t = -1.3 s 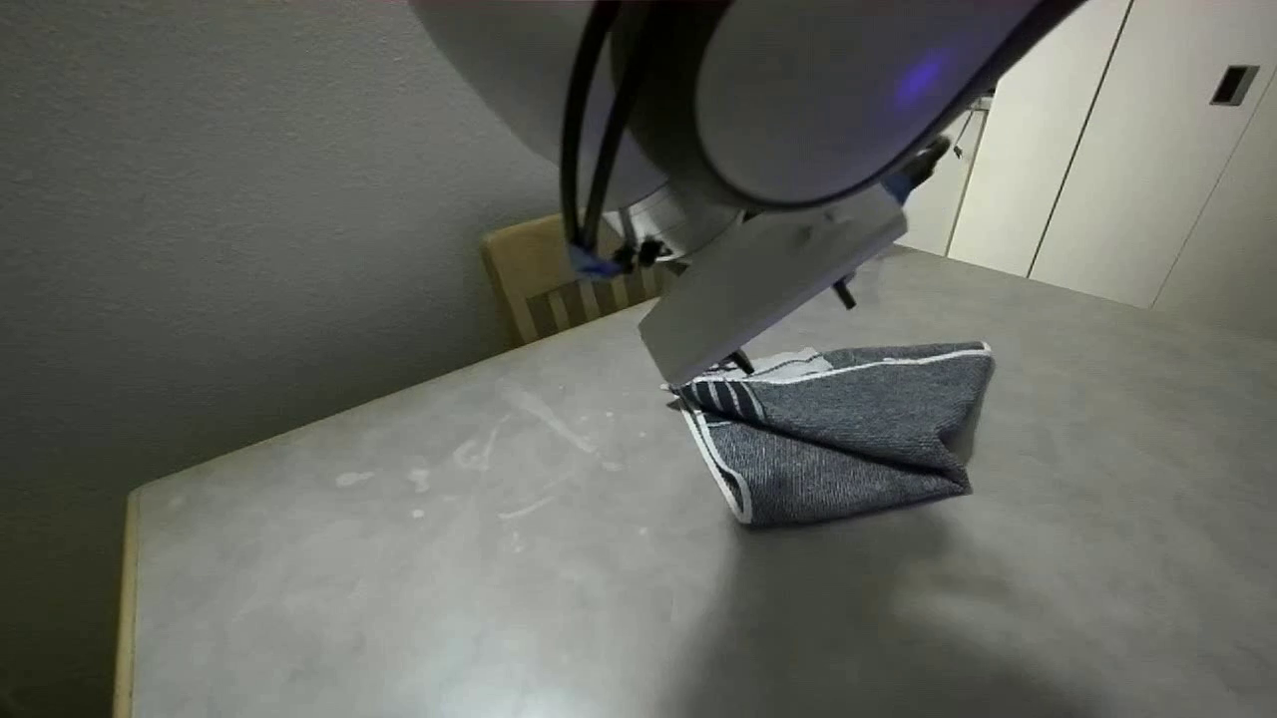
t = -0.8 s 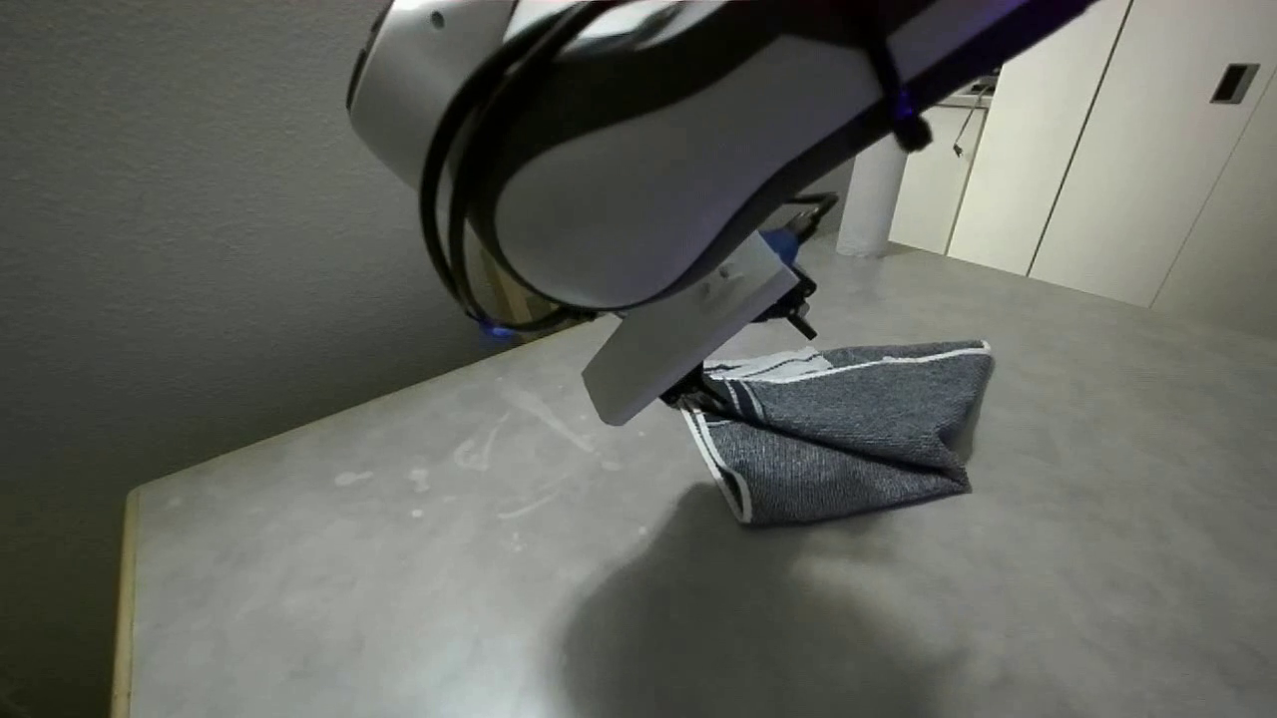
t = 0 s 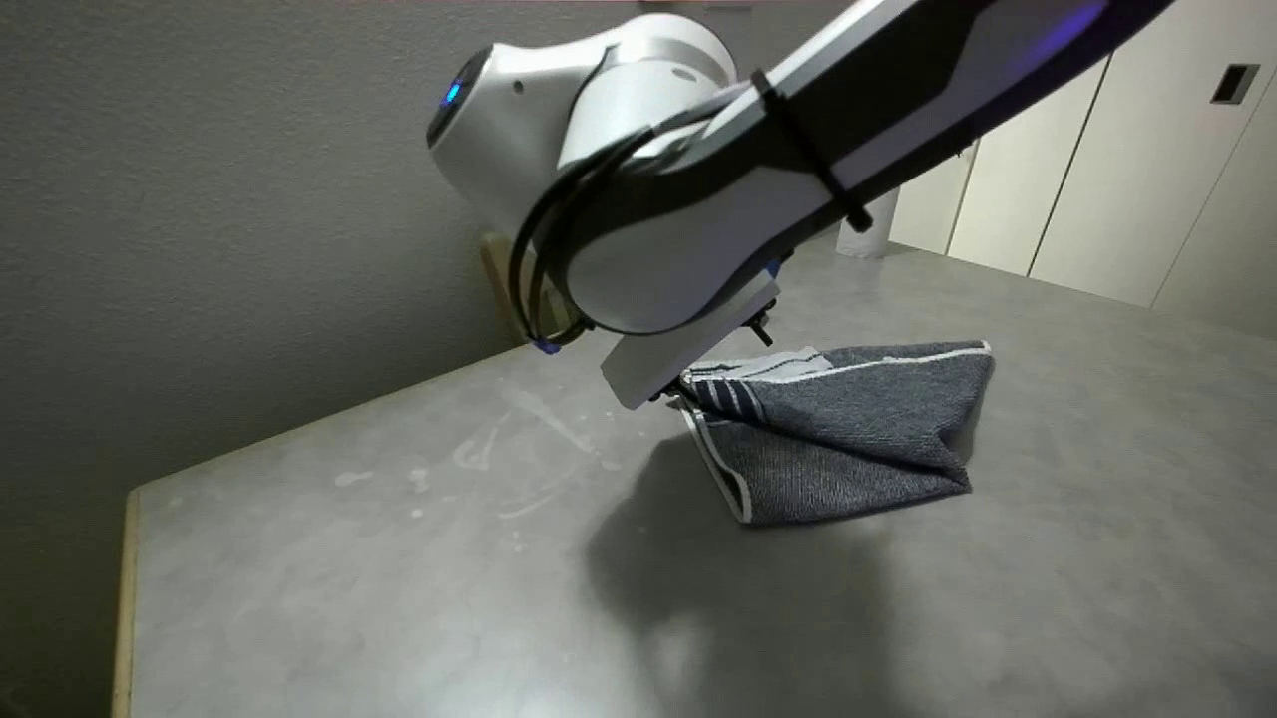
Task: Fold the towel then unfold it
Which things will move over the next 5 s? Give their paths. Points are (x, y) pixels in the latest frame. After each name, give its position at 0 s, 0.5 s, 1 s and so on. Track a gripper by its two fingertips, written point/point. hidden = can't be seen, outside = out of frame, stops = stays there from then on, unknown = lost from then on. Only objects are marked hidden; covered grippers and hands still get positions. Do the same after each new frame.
dark blue striped towel: (836, 433) (836, 433) (836, 433) (840, 433) (839, 433) (838, 432) (838, 431) (839, 430) (847, 426) (872, 414) (866, 421)
gripper: (760, 342)/(695, 395) (772, 354)/(710, 405) (761, 369)/(700, 419) (752, 390)/(722, 415) (736, 404)/(734, 406) (743, 378)/(741, 380) (819, 334)/(817, 336) (915, 332)/(912, 334) (955, 322)/(953, 324) (992, 287)/(990, 289) (974, 289)/(943, 316)

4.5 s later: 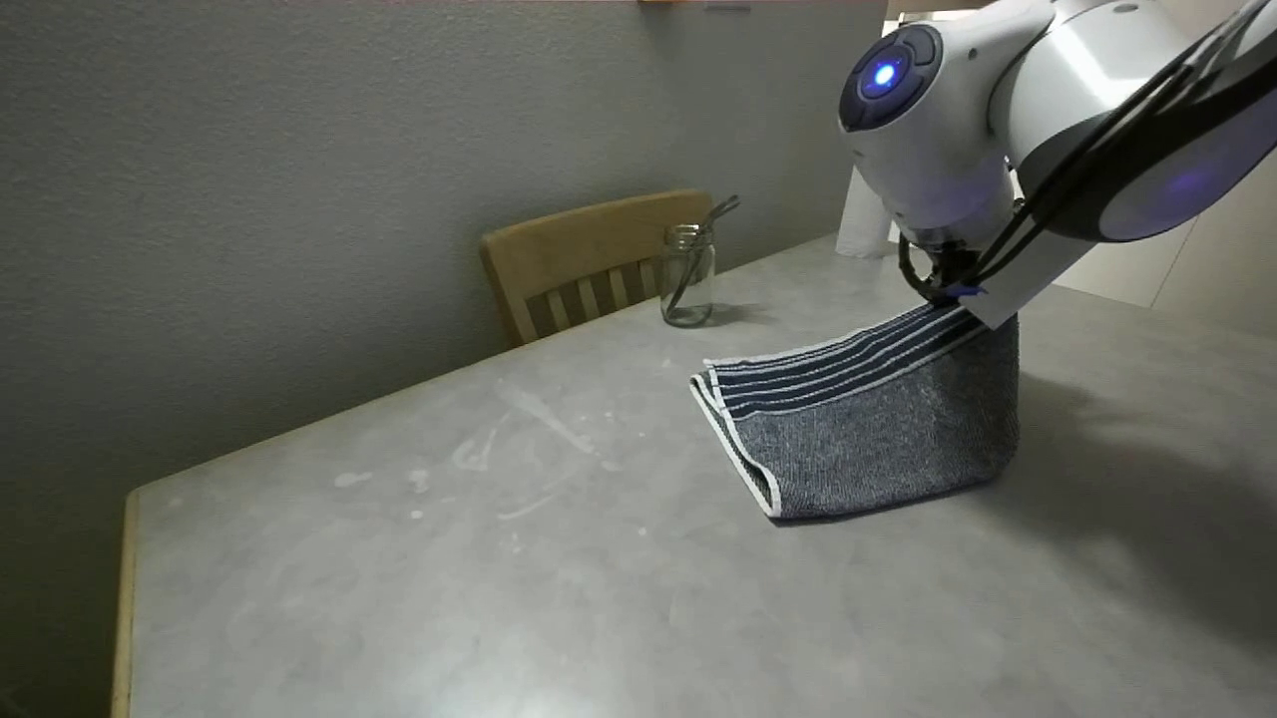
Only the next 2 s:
gripper: (992, 287)/(990, 289) (971, 289)/(937, 318) (899, 300)/(832, 357) (915, 299)/(836, 364) (883, 331)/(802, 396)

